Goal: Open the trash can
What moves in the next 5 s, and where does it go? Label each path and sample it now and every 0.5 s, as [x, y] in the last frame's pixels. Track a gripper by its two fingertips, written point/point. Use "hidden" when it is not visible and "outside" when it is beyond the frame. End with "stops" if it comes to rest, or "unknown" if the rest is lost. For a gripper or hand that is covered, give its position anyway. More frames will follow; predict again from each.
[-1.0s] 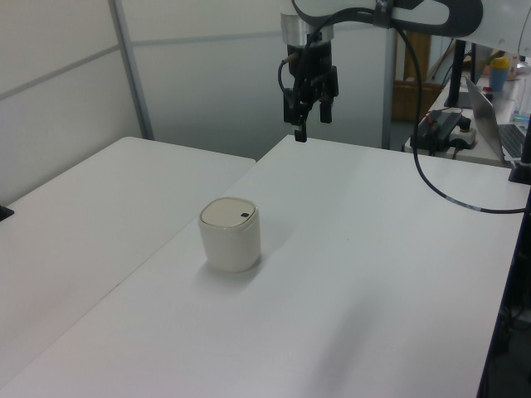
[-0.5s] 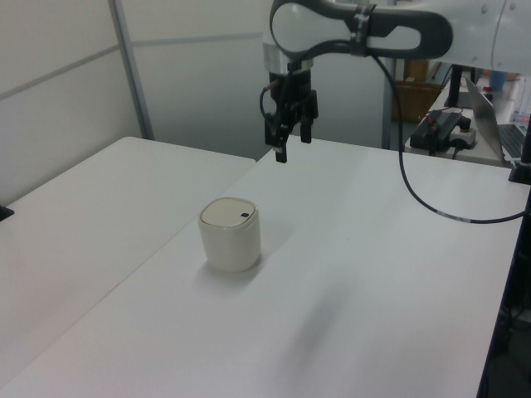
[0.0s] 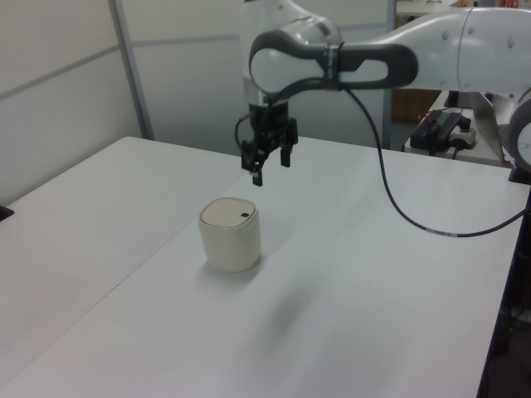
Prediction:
cream trash can lid: [227, 212] [227, 212] [227, 212] [227, 212] [227, 212] [227, 212] [226, 210] [218, 200] [208, 191] stops
gripper: [286, 166]/[260, 183] [272, 183]/[253, 195] [262, 184]/[258, 186] [254, 197]/[253, 197] [247, 204]/[247, 204] [243, 216]/[243, 217] [241, 214]/[241, 214] [240, 194]/[235, 197] [261, 167]/[240, 179] [300, 140]/[273, 159] [321, 120]/[297, 140]

